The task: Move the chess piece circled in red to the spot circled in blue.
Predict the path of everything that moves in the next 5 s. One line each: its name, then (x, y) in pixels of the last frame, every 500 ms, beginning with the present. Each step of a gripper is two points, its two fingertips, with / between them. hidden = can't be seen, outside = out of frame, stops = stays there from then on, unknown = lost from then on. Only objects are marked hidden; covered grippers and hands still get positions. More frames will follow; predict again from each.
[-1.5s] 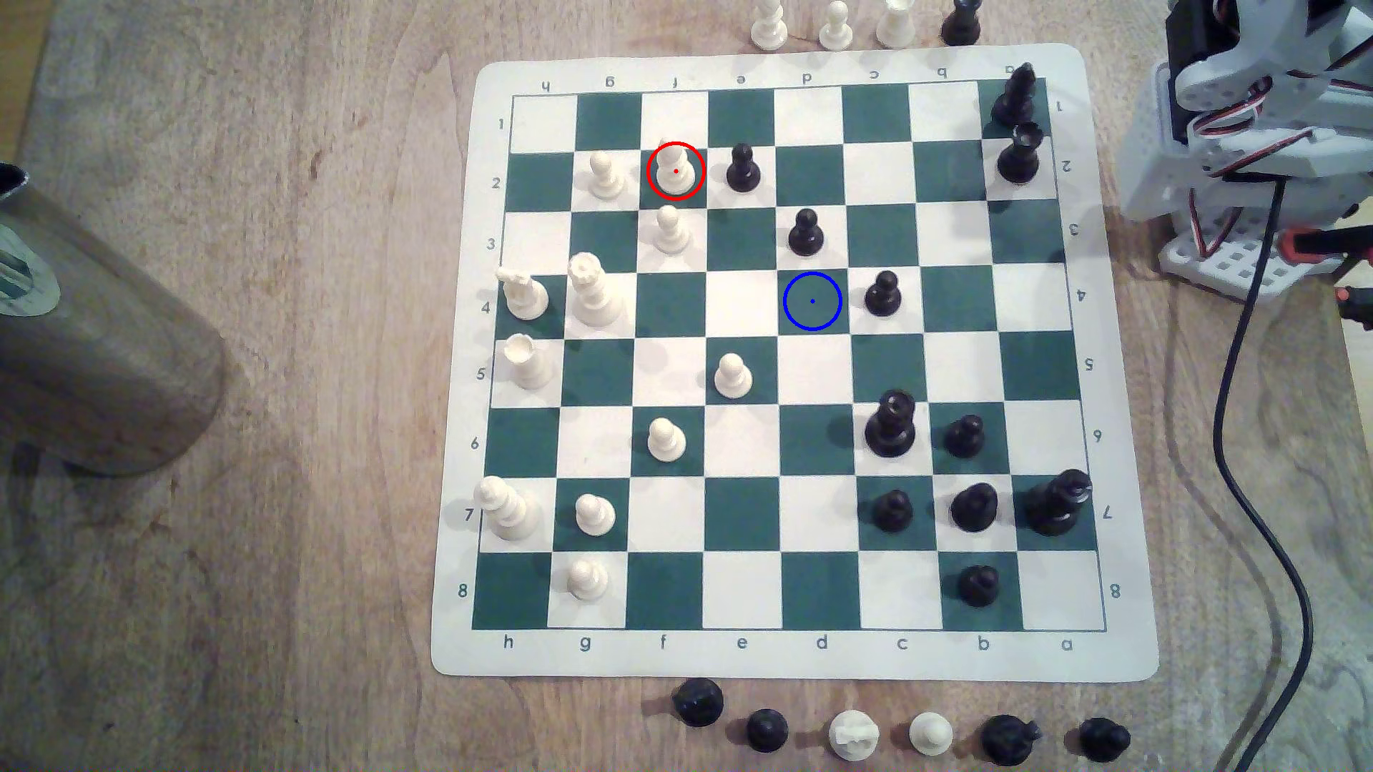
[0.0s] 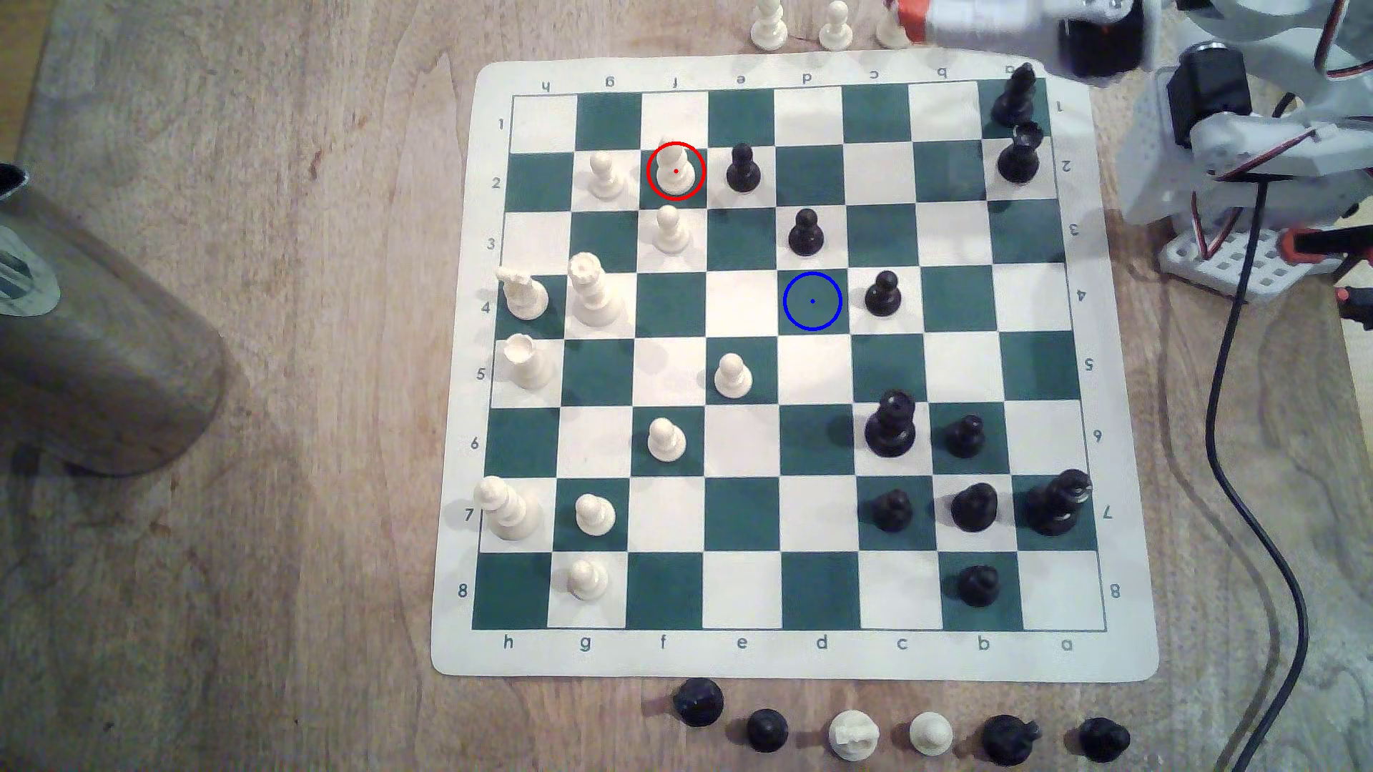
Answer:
gripper: (865, 55)/(865, 55) (803, 146)/(802, 136) (661, 122)/(665, 101) (657, 122)/(665, 96) (648, 149)/(655, 123) (651, 155)/(658, 130) (654, 165)/(659, 145) (654, 165)/(659, 145) (664, 170)/(669, 150) (665, 171)/(668, 158) (686, 149)/(688, 135)

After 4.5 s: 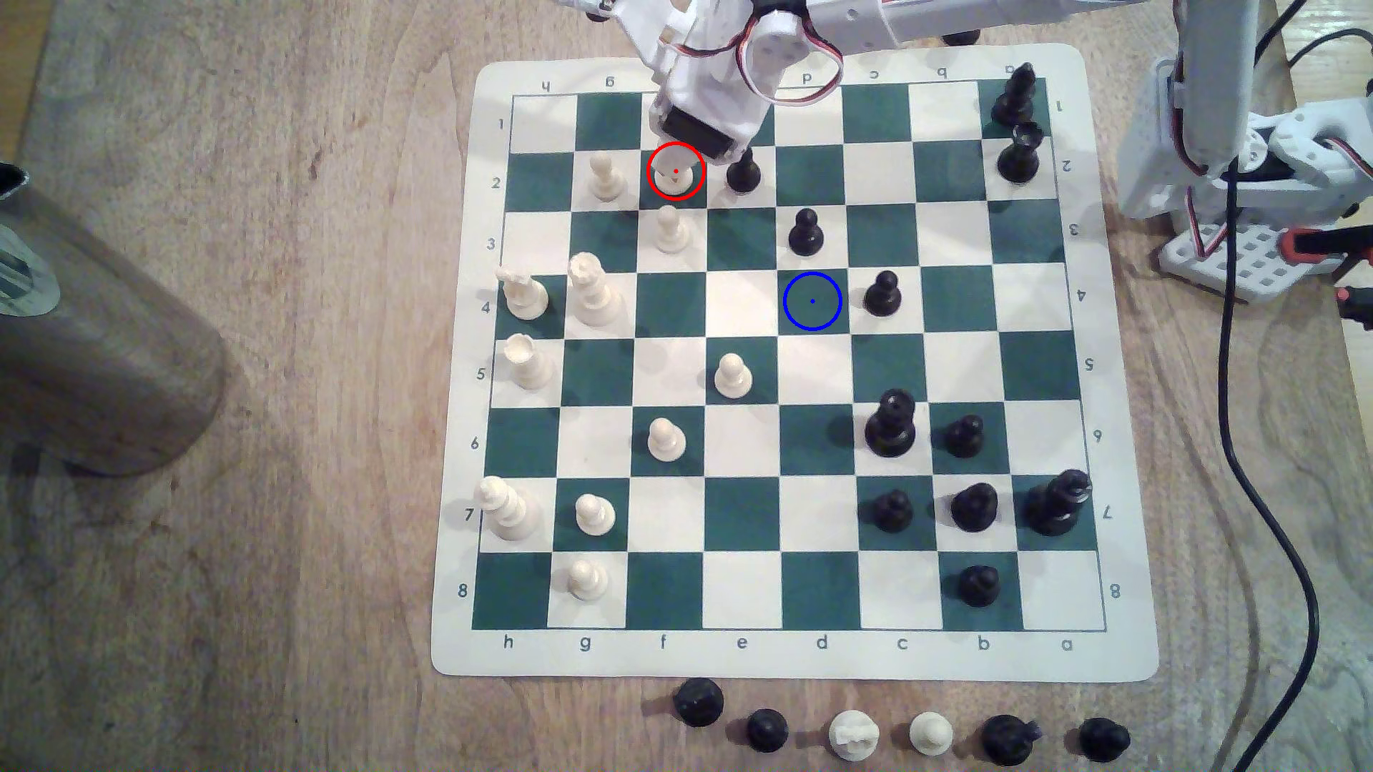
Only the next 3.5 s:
white pawn: (676, 167) (691, 154) (797, 245) (827, 290) (819, 291) stops
gripper: (665, 171)/(668, 158) (686, 149)/(688, 135) (795, 239)/(792, 224) (823, 299)/(819, 285) (811, 299)/(807, 285) (810, 292)/(807, 278) (807, 291)/(803, 275) (826, 287)/(818, 250)

